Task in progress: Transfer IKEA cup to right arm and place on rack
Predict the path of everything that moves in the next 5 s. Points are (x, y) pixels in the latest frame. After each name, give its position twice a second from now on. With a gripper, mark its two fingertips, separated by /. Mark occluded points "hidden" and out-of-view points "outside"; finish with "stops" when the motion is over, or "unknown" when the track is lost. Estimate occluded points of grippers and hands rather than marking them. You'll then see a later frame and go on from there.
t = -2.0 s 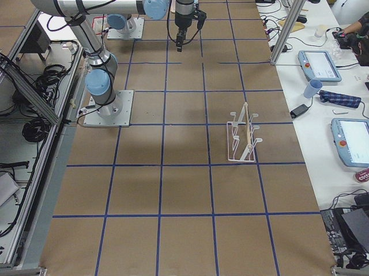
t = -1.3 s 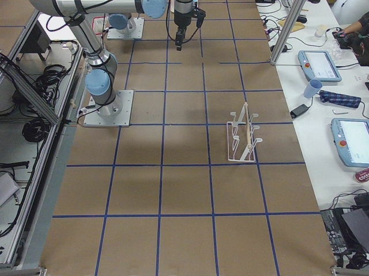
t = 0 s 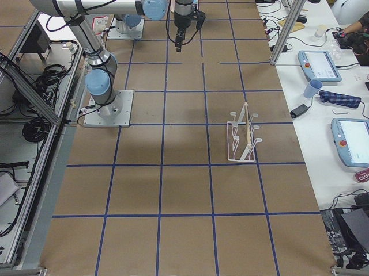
robot's left gripper: outside outside outside outside outside/(191, 2) (195, 1)/(192, 4) (194, 2)/(194, 3) outside outside stops
robot's right gripper: (183, 40)/(179, 52) (183, 40)/(179, 51) (183, 40)/(179, 51) (182, 41)/(178, 52) (182, 42)/(178, 53) (182, 42)/(179, 53) (183, 42)/(179, 53) (186, 34)/(182, 47) (195, 15)/(191, 33) (200, 5)/(194, 23) (201, 1)/(195, 17)

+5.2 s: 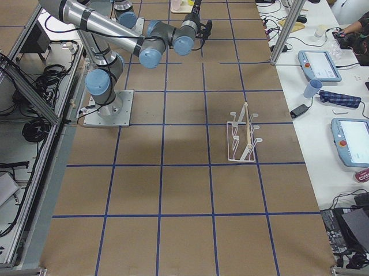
robot's right gripper: (200, 0)/(195, 17) (201, 1)/(198, 18) outside/(198, 15) outside/(196, 12) outside/(195, 9) outside/(193, 7) outside/(191, 4) outside/(189, 1) outside/(189, 1) stops

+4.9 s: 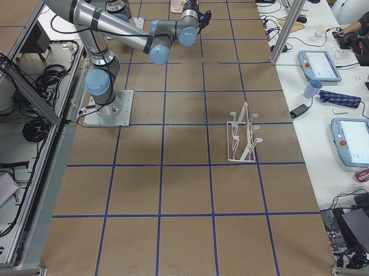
light blue cup: hidden hidden hidden hidden hidden hidden hidden (208, 79) (214, 86) (223, 97) (230, 106)
robot's left gripper: outside (187, 0)/outside outside outside outside outside outside stops
robot's right gripper: outside outside outside/(194, 0) outside/(198, 2) (207, 7)/(202, 18) (210, 26)/(204, 38) (205, 48)/(202, 59) (209, 68)/(210, 77) (221, 82)/(223, 91) (229, 95)/(233, 104) (234, 100)/(238, 109)

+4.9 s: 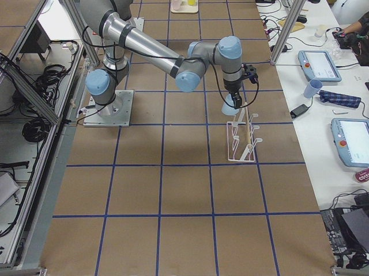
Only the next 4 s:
light blue cup: (230, 105) (232, 110) (232, 113) (232, 116) stops
robot's right gripper: (233, 99)/(237, 108) (235, 103)/(239, 113) (235, 106)/(238, 116) (233, 107)/(238, 119) (234, 106)/(239, 120) (228, 94)/(232, 109) (214, 66)/(214, 81) (198, 46)/(196, 58) (185, 42)/(183, 54)

